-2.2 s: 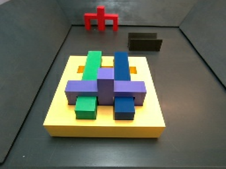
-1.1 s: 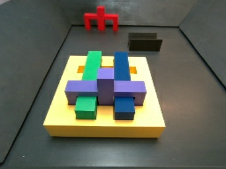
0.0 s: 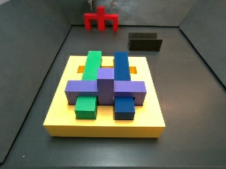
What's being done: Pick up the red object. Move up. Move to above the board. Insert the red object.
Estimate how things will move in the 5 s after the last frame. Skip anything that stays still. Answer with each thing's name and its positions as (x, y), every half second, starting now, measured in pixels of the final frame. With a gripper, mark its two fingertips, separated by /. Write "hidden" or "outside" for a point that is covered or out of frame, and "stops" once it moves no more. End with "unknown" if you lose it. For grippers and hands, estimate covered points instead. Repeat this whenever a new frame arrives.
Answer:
red three-pronged block: (101, 18) (101, 18) (100, 17) (100, 18) (99, 13) (99, 8) hidden hidden hidden hidden (118, 0)
robot gripper: (91, 10)/(111, 12) (91, 13)/(110, 14) (96, 12)/(105, 12) (95, 13)/(104, 13) (95, 7)/(104, 8) (95, 2)/(103, 3) outside outside outside outside outside

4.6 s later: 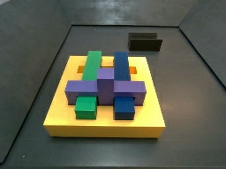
red three-pronged block: hidden (118, 0) (124, 2) (108, 28) (108, 34) (111, 40) (111, 41) (110, 39) (110, 44) (110, 50) (109, 52)
robot gripper: outside outside outside (99, 19)/(118, 21) (99, 27)/(117, 28) (102, 33)/(120, 34) (102, 35)/(120, 36) (101, 33)/(119, 34) (102, 38)/(119, 39) (102, 44)/(119, 46) (101, 46)/(118, 47)

